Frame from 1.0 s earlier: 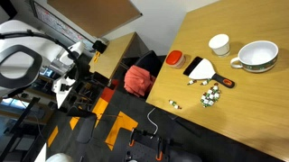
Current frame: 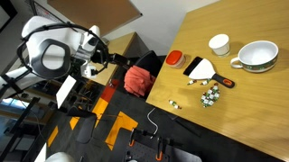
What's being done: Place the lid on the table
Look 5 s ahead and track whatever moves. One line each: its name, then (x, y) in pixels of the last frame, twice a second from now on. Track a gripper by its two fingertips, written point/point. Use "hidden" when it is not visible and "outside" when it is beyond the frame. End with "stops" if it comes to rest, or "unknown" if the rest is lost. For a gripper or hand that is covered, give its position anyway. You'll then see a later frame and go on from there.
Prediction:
gripper: (132, 64)/(122, 64) (146, 61)/(136, 60) (147, 62)/(137, 61) (163, 61)/(152, 60) (175, 59)/(164, 57) (177, 59)/(167, 58) (179, 57)/(169, 56) (180, 59)/(171, 57) (179, 59)/(173, 57) (180, 60)/(175, 59) (181, 62)/(178, 61)

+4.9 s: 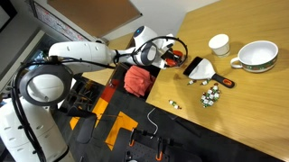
red plastic lid: (174, 58) (175, 58) (172, 52) (171, 55) (172, 58) (174, 60) (172, 55) (168, 47) (175, 40) (187, 34) (193, 35)
clear plastic container: (177, 60) (177, 60) (174, 55) (174, 58) (175, 60) (176, 63) stops
gripper: (181, 62)/(177, 61) (180, 61)/(180, 61) (177, 55)/(176, 55) (176, 57)/(175, 57) (178, 60)/(177, 60) (179, 62)/(178, 62) (177, 58)/(176, 58) (172, 49)/(171, 49) (179, 42)/(178, 42) (192, 37)/(191, 37) (198, 39)/(197, 39)

